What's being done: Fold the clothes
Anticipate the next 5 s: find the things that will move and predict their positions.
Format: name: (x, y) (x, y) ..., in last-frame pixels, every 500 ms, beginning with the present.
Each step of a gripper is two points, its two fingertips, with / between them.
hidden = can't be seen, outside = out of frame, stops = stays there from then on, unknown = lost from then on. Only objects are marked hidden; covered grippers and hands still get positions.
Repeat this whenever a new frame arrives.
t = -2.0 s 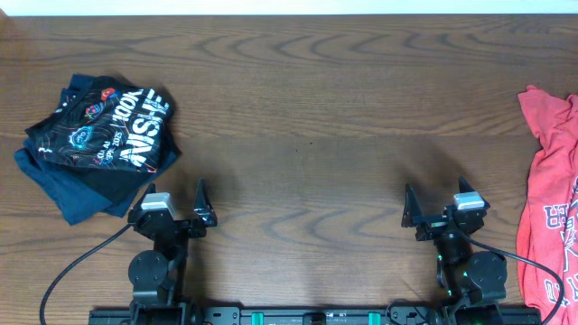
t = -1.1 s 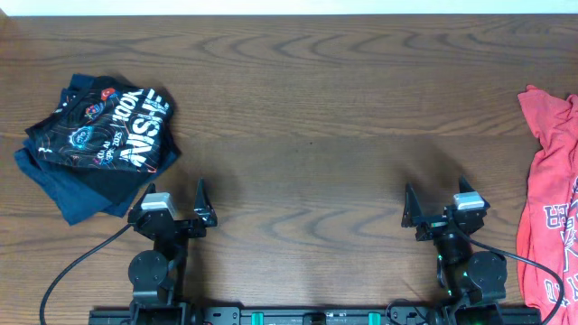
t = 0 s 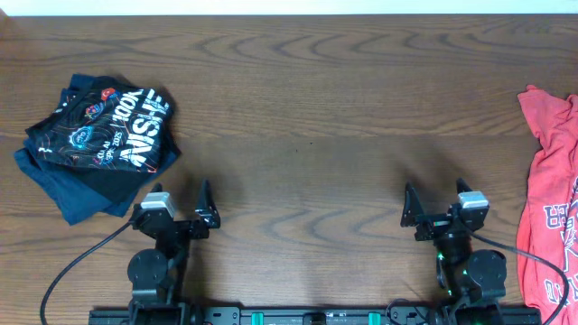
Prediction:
red soccer T-shirt: (560, 200) (560, 200) (560, 200) (560, 200) (560, 200) (555, 199) (474, 169) (385, 131) (352, 117) stops
robot's left gripper: (164, 185)/(208, 182) (166, 187)/(210, 179) (169, 191)/(213, 180) (169, 191)/(213, 180) (169, 191)/(213, 180) (169, 190)/(213, 179) (169, 188)/(212, 177) (169, 187)/(213, 176) (180, 176)/(220, 163) (223, 175)/(260, 166) (227, 182)/(263, 173)
robot's right gripper: (409, 185)/(455, 182) (439, 185)/(490, 194) (452, 178)/(499, 196) (504, 224)/(531, 249) (522, 239)/(542, 261) (524, 243)/(524, 243) (409, 150)/(409, 150) (329, 93)/(353, 90) (400, 139)/(441, 151) (420, 148)/(462, 158) (420, 139)/(461, 146)

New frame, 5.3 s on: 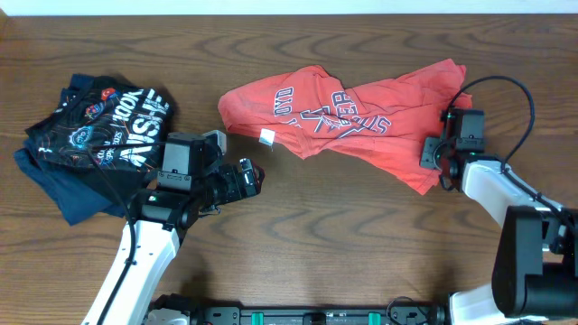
robot's left gripper: (227, 182)/(263, 173) (227, 182)/(263, 173) (227, 182)/(263, 173) (227, 182)/(263, 173) (227, 181)/(263, 172) (245, 168)/(281, 162) (323, 168)/(353, 176) (348, 175)/(372, 175) (361, 168)/(383, 164) (359, 175)/(379, 168) (363, 177)/(378, 171)
robot's right gripper: (432, 149)/(439, 151) (425, 146)/(432, 147) (435, 150)/(462, 158) (435, 154)/(435, 154) (366, 195)/(370, 192) (411, 184)/(431, 186) (439, 182)/(475, 201) (438, 183)/(474, 202) stops

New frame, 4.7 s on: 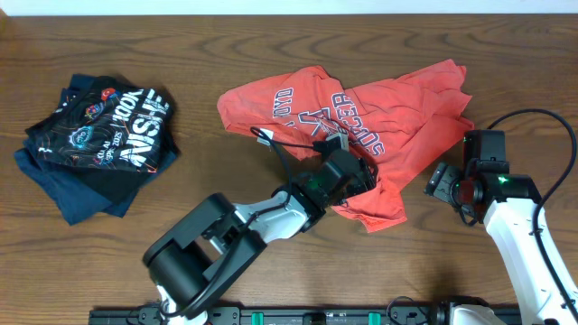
red soccer T-shirt: (357, 126) (357, 126) (349, 132) (342, 137) (338, 140) (338, 140) (337, 141) (325, 137) (315, 140) stops
robot's left gripper: (358, 175)/(377, 168) (369, 176)/(375, 174) (341, 194)/(342, 194) (249, 204)/(250, 204) (241, 201)/(266, 193) (255, 200)/(285, 193) (281, 209)/(282, 209) (256, 192)/(257, 192) (214, 185)/(215, 185) stops
robot's right gripper: (435, 183)/(470, 202) (434, 184)/(470, 202) (434, 183)/(470, 202) (430, 169)/(468, 185) (429, 174)/(468, 191) (429, 176)/(467, 192) (429, 176)/(467, 193) (429, 174)/(468, 190) (420, 154)/(458, 168) (416, 160)/(431, 165) (449, 147)/(449, 147)

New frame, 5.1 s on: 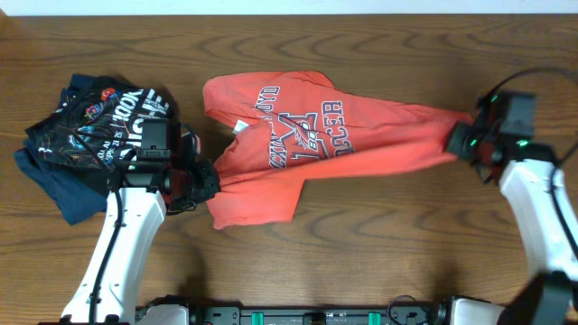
red soccer T-shirt: (314, 140) (324, 143) (339, 158) (340, 159) (324, 150) (319, 146) (313, 142) (308, 138) (309, 138) (312, 139) (327, 142)
robot's right gripper: (459, 133)/(459, 133) (479, 168)/(480, 168) (485, 136)/(506, 143) (463, 192)/(486, 200) (454, 153)/(454, 153) (435, 124)/(450, 130) (435, 129)/(450, 135) (420, 123)/(434, 129) (426, 119)/(426, 119) (451, 122)/(451, 122) (465, 144)/(465, 144)

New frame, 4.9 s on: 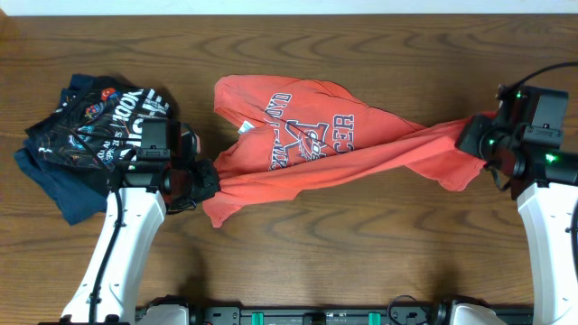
red soccer T-shirt: (327, 142) (329, 145) (329, 146) (334, 148) (343, 158) (343, 158) (343, 158) (343, 157) (341, 156) (341, 156) (352, 137)
robot's left gripper: (214, 185)/(215, 184) (214, 185)/(215, 184) (214, 184)/(215, 184) (215, 184)/(215, 184) (214, 182)/(215, 182) (214, 182)/(215, 182) (214, 182)/(215, 182) (214, 182)/(215, 182) (214, 182)/(215, 182) (213, 180)/(214, 180) (187, 126)/(188, 126)
robot's right gripper: (467, 135)/(467, 135) (496, 154)/(496, 154) (490, 157)/(490, 157) (513, 155)/(522, 161) (509, 188)/(520, 195) (483, 208)/(502, 224) (478, 214)/(494, 232) (482, 205)/(489, 212) (485, 205)/(485, 205) (491, 183)/(491, 183) (557, 136)/(557, 136)

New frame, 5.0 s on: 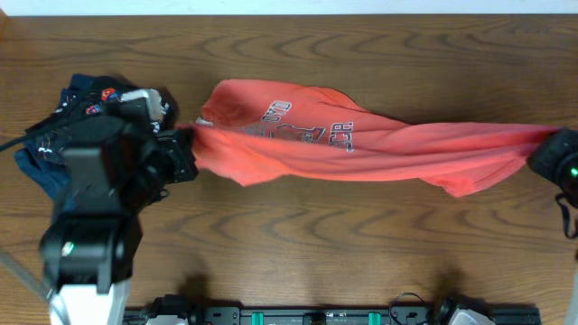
red soccer T-shirt: (352, 137) (357, 134) (363, 130) (364, 129) (359, 131) (354, 133) (352, 143) (353, 146) (354, 133) stops
robot's left gripper: (187, 126)/(188, 126) (157, 99)/(158, 99) (191, 71)/(192, 71) outside outside (203, 142)/(204, 141) (215, 229)/(216, 229) (215, 218)/(216, 217) (216, 162)/(217, 162) (219, 141)/(220, 141) (224, 138)/(225, 137)
robot's right gripper: (557, 136)/(557, 136) outside outside outside outside (554, 138)/(554, 138) (537, 203)/(537, 203) (536, 200)/(536, 200) (531, 177)/(531, 177) (519, 158)/(519, 158) (522, 146)/(522, 146)

